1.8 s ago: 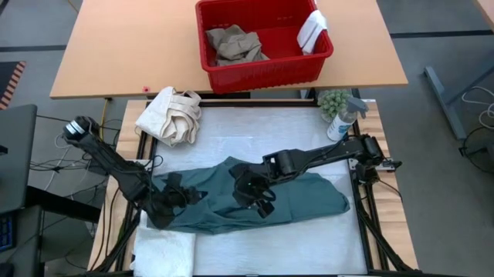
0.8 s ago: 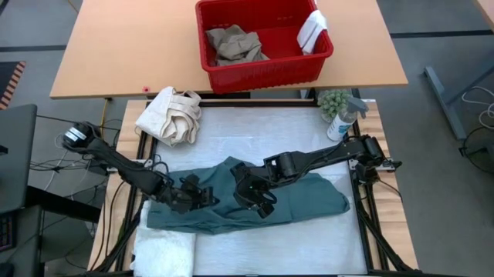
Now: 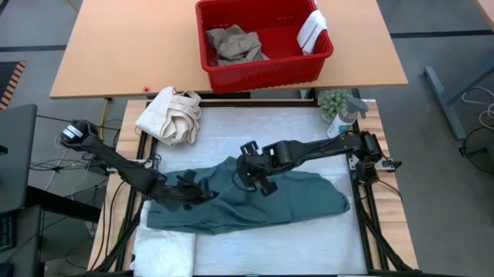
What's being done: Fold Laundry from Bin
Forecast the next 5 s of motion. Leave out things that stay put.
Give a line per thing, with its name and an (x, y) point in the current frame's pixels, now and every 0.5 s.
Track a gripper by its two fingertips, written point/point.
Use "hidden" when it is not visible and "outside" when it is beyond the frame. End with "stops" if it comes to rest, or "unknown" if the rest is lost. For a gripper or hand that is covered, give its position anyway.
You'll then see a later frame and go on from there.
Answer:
robot's left gripper: (220, 195)/(220, 195) (222, 200)/(222, 200) (219, 216)/(219, 216) (215, 216)/(215, 216) (215, 217)/(215, 217) (215, 217)/(215, 217) (215, 217)/(215, 217) (215, 218)/(215, 218) (215, 216)/(215, 216) (222, 198)/(222, 198) (211, 198)/(211, 198)
robot's right gripper: (249, 170)/(249, 170) (223, 164)/(223, 163) (228, 172)/(226, 168) (265, 185)/(259, 175) (261, 185)/(255, 177) (259, 188)/(253, 180) (257, 177)/(256, 176) (259, 169)/(257, 164) (270, 174)/(267, 165) (268, 205)/(265, 195) (271, 213)/(269, 205)

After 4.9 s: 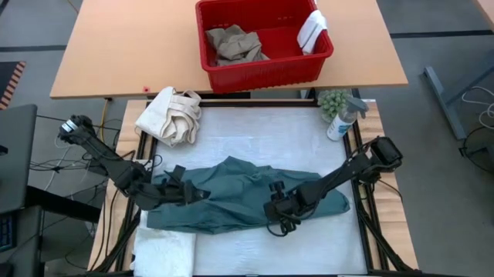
robot's left gripper: (213, 194)/(213, 194) (209, 189)/(209, 189) (218, 192)/(218, 192) (181, 206)/(181, 206) (177, 222)/(177, 222) (178, 210)/(178, 210) (175, 211)/(176, 212) (179, 204)/(188, 204) (186, 180)/(195, 185) (207, 185)/(207, 196) (207, 187)/(205, 197)

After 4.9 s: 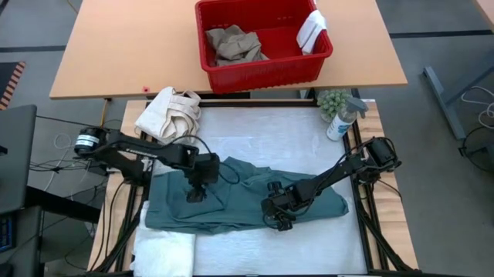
robot's left gripper: (208, 187)/(206, 197) (205, 190)/(204, 197) (198, 189)/(198, 189) (179, 169)/(179, 169) (175, 172)/(176, 172) (163, 177)/(168, 185) (162, 162)/(168, 173) (174, 192)/(175, 206) (175, 206)/(174, 220) (171, 206)/(171, 213) (174, 206)/(174, 213)

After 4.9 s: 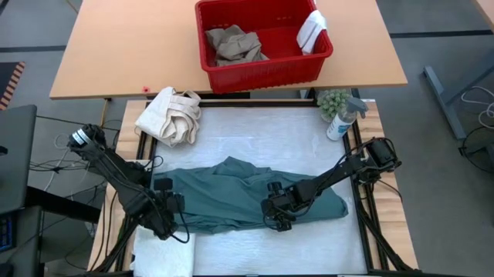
teal trousers: (239, 199) (239, 199) (239, 199) (239, 199) (239, 199) (239, 199) (239, 199) (239, 199) (239, 199) (240, 199) (247, 190)
robot's left gripper: (173, 203)/(173, 210) (173, 204)/(173, 210) (174, 205)/(174, 209) (171, 209)/(171, 209) (168, 215)/(168, 215) (165, 221)/(165, 222) (172, 222)/(174, 230) (208, 184)/(212, 191) (208, 186)/(212, 192) (209, 179)/(213, 185) (210, 173)/(214, 179)
robot's right gripper: (273, 216)/(272, 209) (273, 216)/(272, 209) (273, 216)/(272, 209) (273, 216)/(272, 209) (273, 216)/(272, 209) (274, 216)/(272, 209) (273, 216)/(272, 209) (269, 206)/(267, 198) (275, 171)/(276, 165) (280, 174)/(280, 169) (287, 157)/(288, 153)

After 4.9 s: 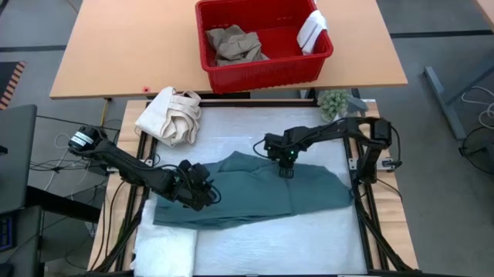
robot's left gripper: (210, 175)/(214, 180) (210, 172)/(215, 177) (218, 191)/(223, 196) (213, 201)/(217, 206) (214, 179)/(219, 184) (209, 170)/(214, 174) (197, 181)/(200, 187) stops
robot's right gripper: (286, 163)/(286, 158) (284, 146)/(286, 141) (271, 167)/(271, 165) (273, 165)/(273, 164) (273, 157)/(274, 156) (288, 153)/(288, 150) (317, 164)/(323, 158) (329, 162)/(336, 157) (329, 162)/(336, 157) (306, 177)/(309, 172) (325, 166)/(330, 161)

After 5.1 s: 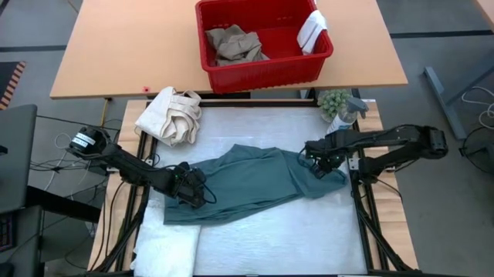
teal trousers: (249, 183) (249, 183) (249, 183) (249, 183) (248, 182) (246, 182) (242, 184) (239, 187) (241, 191) stops
robot's right gripper: (327, 168)/(332, 164) (332, 167)/(338, 164) (335, 172)/(340, 170) (341, 179)/(342, 178) (328, 161)/(328, 161) (324, 143)/(324, 142) (281, 156)/(281, 156) (267, 193)/(267, 186) (266, 188)/(267, 177) (261, 189)/(265, 181) (261, 185)/(264, 181)

